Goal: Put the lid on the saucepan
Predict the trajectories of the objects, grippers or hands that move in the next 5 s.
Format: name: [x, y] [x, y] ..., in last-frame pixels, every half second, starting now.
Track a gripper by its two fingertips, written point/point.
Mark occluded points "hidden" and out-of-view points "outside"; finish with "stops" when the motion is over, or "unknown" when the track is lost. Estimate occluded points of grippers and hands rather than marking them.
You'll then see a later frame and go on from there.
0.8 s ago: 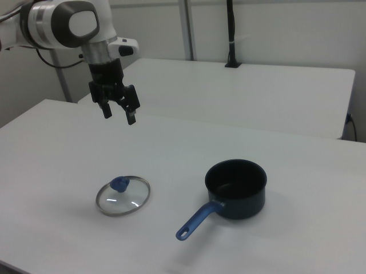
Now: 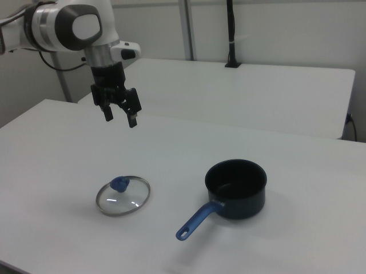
glass lid with blue knob: [123, 195] [123, 195] [123, 195] [123, 195] [123, 195] [123, 195] [125, 190] [129, 177] [133, 164] [173, 167] [199, 170]
gripper: [134, 126]/[112, 121] [136, 135]/[114, 130] [128, 165]/[106, 161] [130, 184]/[108, 180] [133, 185]/[112, 181] [131, 188]/[113, 185] [130, 189]/[115, 186] [130, 185]/[115, 183] [133, 160]/[118, 158] [177, 155]/[160, 152] [217, 168]/[200, 164]

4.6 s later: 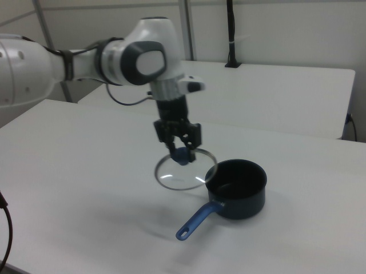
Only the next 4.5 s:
glass lid with blue knob: [186, 168] [204, 171] [221, 174] [229, 175] [232, 176] [234, 178] stops
gripper: [192, 161]/[175, 157] [220, 170]/[203, 166] [231, 170]/[215, 165] [239, 166]/[223, 161] [241, 167]/[225, 161] [242, 172]/[226, 166] [243, 174]/[226, 168] [246, 173]/[224, 164] [201, 145]/[179, 137] [145, 137]/[123, 133]

